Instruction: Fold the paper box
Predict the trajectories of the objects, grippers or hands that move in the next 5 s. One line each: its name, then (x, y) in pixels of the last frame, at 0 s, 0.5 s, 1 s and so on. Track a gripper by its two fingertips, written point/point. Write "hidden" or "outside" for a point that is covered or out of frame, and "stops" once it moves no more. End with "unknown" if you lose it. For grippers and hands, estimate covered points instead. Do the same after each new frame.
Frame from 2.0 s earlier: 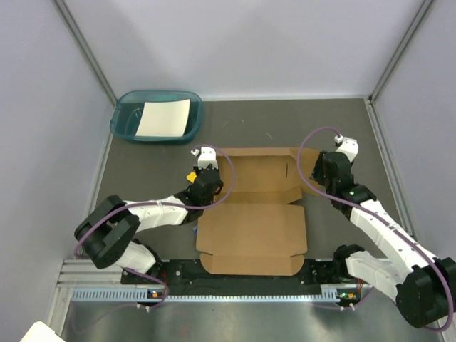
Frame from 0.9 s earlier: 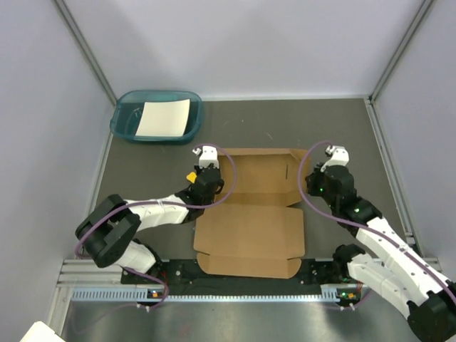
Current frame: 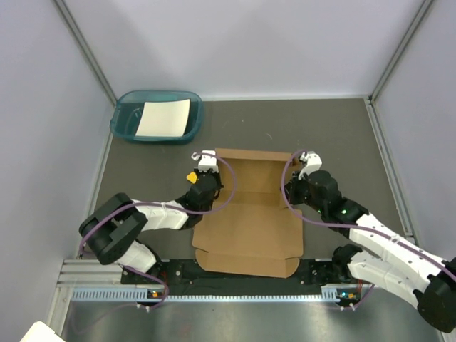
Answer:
brown cardboard box: (249, 213) (251, 212) (252, 212) (254, 210) (259, 209) (261, 206) (266, 206) (271, 204) (271, 200) stops
robot's left gripper: (216, 166)/(216, 166) (212, 171)/(212, 171) (214, 171)/(214, 171) (213, 171)/(213, 171) (215, 171)/(215, 171) (216, 171)/(216, 171) (219, 171)/(219, 171) (227, 170)/(227, 170) (231, 160)/(231, 160) (232, 159)/(232, 159) (235, 161)/(235, 161)
robot's right gripper: (281, 187)/(281, 187) (283, 192)/(283, 192) (292, 190)/(299, 189) (289, 184)/(302, 182) (283, 179)/(299, 176) (286, 172)/(291, 171) (281, 170)/(294, 168) (295, 164)/(297, 164) (301, 165)/(301, 165) (299, 168)/(303, 168) (295, 165)/(306, 165)

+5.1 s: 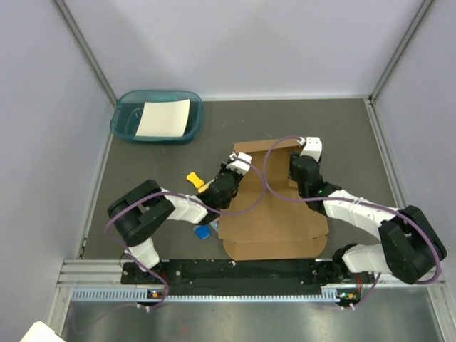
brown cardboard box: (272, 199) (276, 202) (277, 204) (276, 208) (275, 210) (275, 213) (275, 215) (274, 218) (273, 220) stops
robot's left gripper: (235, 162)/(235, 162) (235, 165)/(235, 165) (235, 166)/(235, 166) (241, 166)/(241, 166) (241, 165)/(241, 165) (243, 168)/(243, 168) (245, 169)/(245, 169) stops
robot's right gripper: (294, 164)/(306, 165) (299, 162)/(303, 162) (301, 164)/(302, 164) (297, 175)/(310, 176) (308, 182)/(308, 182) (298, 186)/(312, 187) (295, 181)/(315, 182) (294, 180)/(317, 181) (299, 178)/(322, 180) (307, 177)/(326, 182) (313, 180)/(319, 181)

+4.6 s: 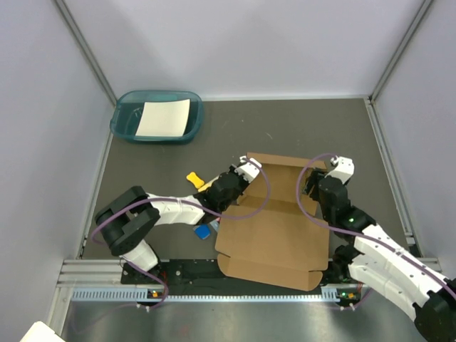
brown cardboard box: (273, 221) (273, 222) (272, 222) (270, 223) (268, 223) (269, 223) (270, 222) (273, 218) (274, 215) (281, 211) (289, 206)
robot's right gripper: (309, 178)/(325, 182) (316, 181)/(318, 181) (314, 181)/(316, 182) (313, 182)/(313, 182) (307, 185)/(314, 186) (306, 190)/(313, 192) (309, 198)/(310, 198) (316, 192)/(316, 192) (315, 189)/(315, 189) (302, 181)/(319, 185) (302, 173)/(323, 177)

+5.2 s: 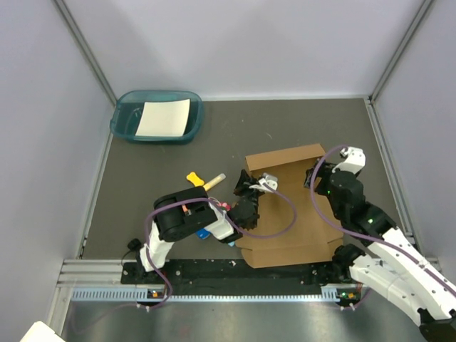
brown cardboard box: (289, 206) (290, 207) (289, 208) (289, 209) (289, 210) (289, 211) (289, 212) (289, 212) (284, 207) (278, 203) (276, 204)
robot's left gripper: (244, 170)/(244, 170) (244, 171)/(244, 171) (242, 172)/(243, 172) (230, 178)/(243, 186) (227, 186)/(243, 197) (223, 183)/(246, 195) (223, 167)/(244, 170) (239, 175)/(253, 176) (242, 166)/(253, 166) (242, 154)/(252, 155) (243, 159)/(252, 160)
robot's right gripper: (309, 169)/(330, 174) (313, 147)/(332, 156) (309, 151)/(324, 157) (310, 152)/(323, 158) (310, 153)/(323, 158) (311, 154)/(323, 160) (310, 155)/(321, 161) (310, 156)/(320, 161) (313, 158)/(322, 162) (312, 158)/(320, 163) (312, 162)/(320, 167)

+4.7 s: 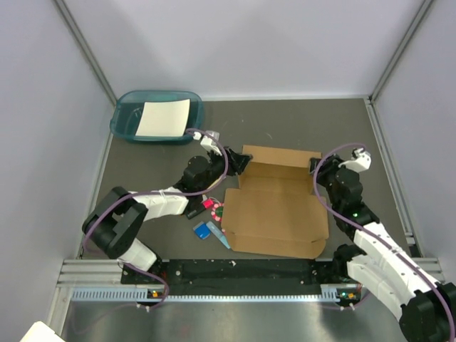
robot's left gripper: (243, 156)/(252, 157) (244, 162)/(253, 164) (246, 164)/(255, 166) (247, 162)/(256, 164) (245, 164)/(257, 166) (235, 164)/(249, 165) (243, 163)/(254, 164) (243, 162)/(254, 163) (239, 160)/(254, 161) (247, 144)/(256, 145) (245, 146)/(256, 147)
robot's right gripper: (312, 160)/(320, 165) (313, 165)/(323, 172) (312, 163)/(325, 171) (315, 164)/(324, 169) (315, 166)/(324, 171) (314, 166)/(322, 171) (314, 166)/(322, 171) (313, 164)/(327, 172) (313, 162)/(327, 169) (316, 162)/(325, 167) (316, 163)/(324, 167)

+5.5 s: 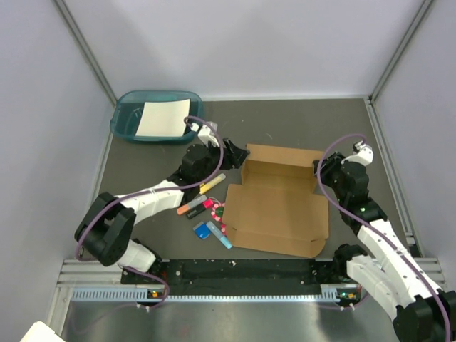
brown cardboard box: (276, 201) (276, 201) (275, 200) (275, 200) (276, 197) (275, 198) (275, 198) (275, 198) (269, 191) (266, 160) (286, 128)
robot's left gripper: (236, 152)/(248, 151) (245, 153)/(250, 153) (245, 154)/(249, 154) (241, 157)/(250, 157) (220, 149)/(234, 148) (197, 163)/(211, 161) (190, 176)/(204, 174) (190, 177)/(204, 175) (189, 177)/(203, 176) (173, 154)/(188, 153) (179, 153)/(192, 153)
robot's right gripper: (317, 162)/(324, 166) (317, 162)/(323, 165) (317, 164)/(323, 167) (317, 165)/(327, 171) (324, 154)/(341, 160) (273, 166)/(289, 151) (278, 167)/(285, 151) (284, 156)/(286, 151) (289, 149)/(289, 149) (322, 125)/(322, 125) (323, 177)/(323, 177)

